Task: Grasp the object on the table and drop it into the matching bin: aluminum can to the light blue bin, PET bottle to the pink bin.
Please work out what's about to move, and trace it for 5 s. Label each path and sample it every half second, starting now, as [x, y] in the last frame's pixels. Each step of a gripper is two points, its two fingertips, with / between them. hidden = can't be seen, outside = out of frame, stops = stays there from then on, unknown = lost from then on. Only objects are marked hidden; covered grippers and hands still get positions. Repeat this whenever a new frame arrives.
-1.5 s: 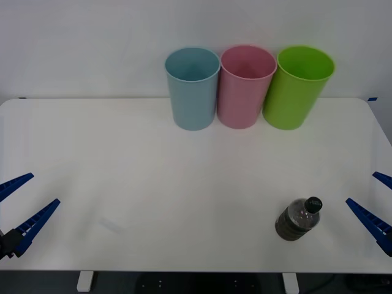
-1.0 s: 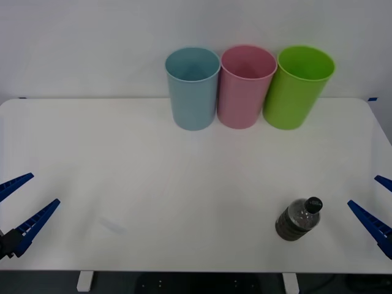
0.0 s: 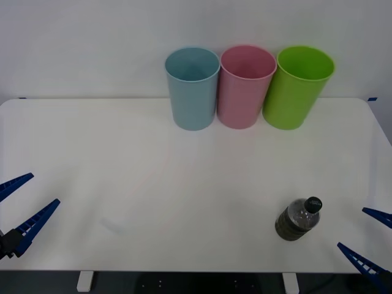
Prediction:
PET bottle of dark drink: [298, 219] [298, 219] [298, 219] [298, 219] [298, 219] [297, 219] [300, 213] [306, 199] [313, 186] [315, 157] [313, 119]
robot's right gripper: [342, 243]/[365, 211] [325, 253]/[344, 221] [303, 245]/[324, 215] [283, 236]/[305, 208] [275, 228]/[298, 202] [280, 220]/[292, 207] [283, 213]/[289, 207] [289, 204]/[294, 198] [297, 187]/[303, 182] [297, 154]/[302, 149] [294, 117]/[300, 113]

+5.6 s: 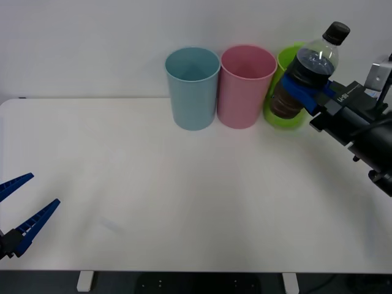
PET bottle of dark drink: [307, 73] [290, 51] [275, 33] [264, 25] [258, 24] [249, 50] [240, 83] [239, 91] stops
robot's right gripper: [286, 72]/[293, 68] [274, 42]/[281, 39] [261, 28]/[268, 25] [250, 22]/[258, 20] [246, 21]/[254, 20] [239, 23]/[260, 19] [232, 25]/[265, 19] [243, 37]/[277, 27] [262, 61]/[296, 46] [281, 104]/[313, 78] [301, 149]/[330, 117]

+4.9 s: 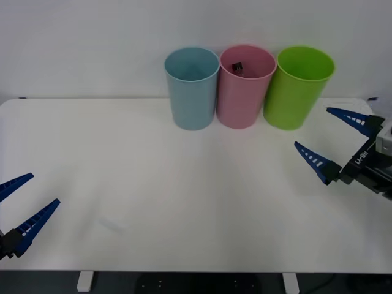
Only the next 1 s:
robot's right gripper: [299, 143]/[328, 112] [313, 181]/[338, 146] [320, 207]/[342, 171]

